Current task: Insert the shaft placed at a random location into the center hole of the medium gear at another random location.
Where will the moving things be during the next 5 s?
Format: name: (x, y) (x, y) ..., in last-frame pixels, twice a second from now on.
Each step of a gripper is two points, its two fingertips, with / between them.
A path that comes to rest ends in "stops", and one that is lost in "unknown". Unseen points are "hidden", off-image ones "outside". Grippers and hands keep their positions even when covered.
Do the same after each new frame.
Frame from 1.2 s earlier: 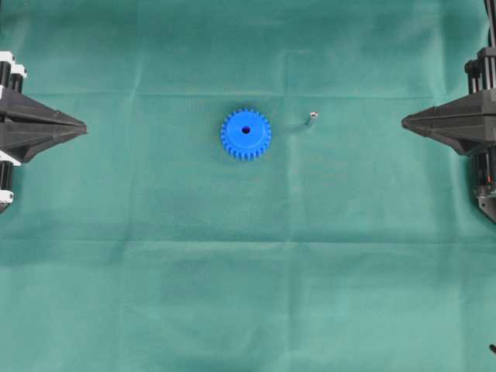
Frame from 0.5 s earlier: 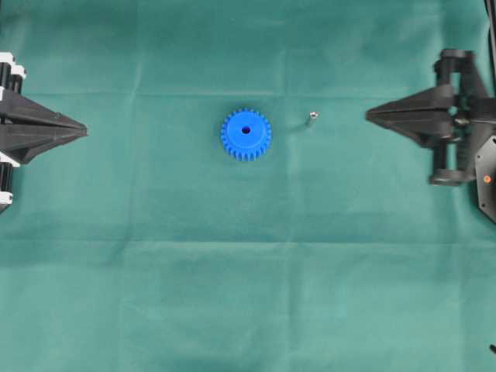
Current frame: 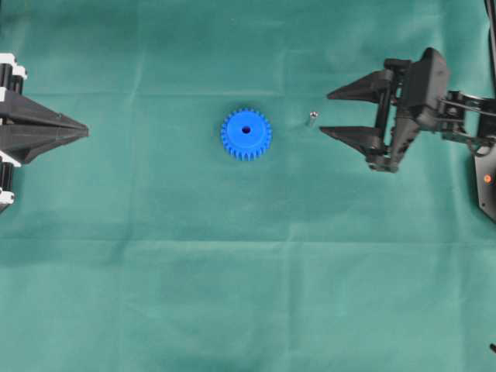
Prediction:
small metal shaft: (312, 119) (312, 119) (311, 119) (311, 116) (310, 100) (299, 105) (265, 115) (246, 120) (244, 121) (241, 121) (242, 115)
right gripper: (327, 96)/(320, 129) (320, 101)/(314, 126) (312, 107)/(308, 122) (306, 107)/(304, 116) (307, 91)/(305, 101) (295, 95)/(293, 105) (260, 105)/(258, 116) (240, 110)/(238, 121) (238, 111)/(236, 122) (235, 111)/(233, 122) (235, 106)/(234, 117)

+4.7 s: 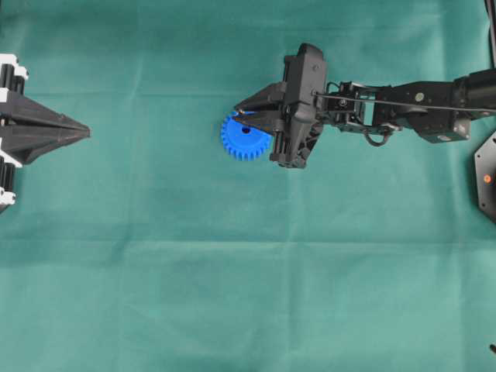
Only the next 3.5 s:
small metal shaft: (241, 117) (243, 116) (245, 122) (244, 123) (245, 126) stops
right gripper: (235, 107)/(233, 118) (236, 107)/(234, 118) (239, 113)/(237, 124) (238, 114)/(236, 125) (239, 117)/(236, 127) (238, 120)/(236, 130) (239, 113)/(236, 134) (241, 105)/(235, 138)

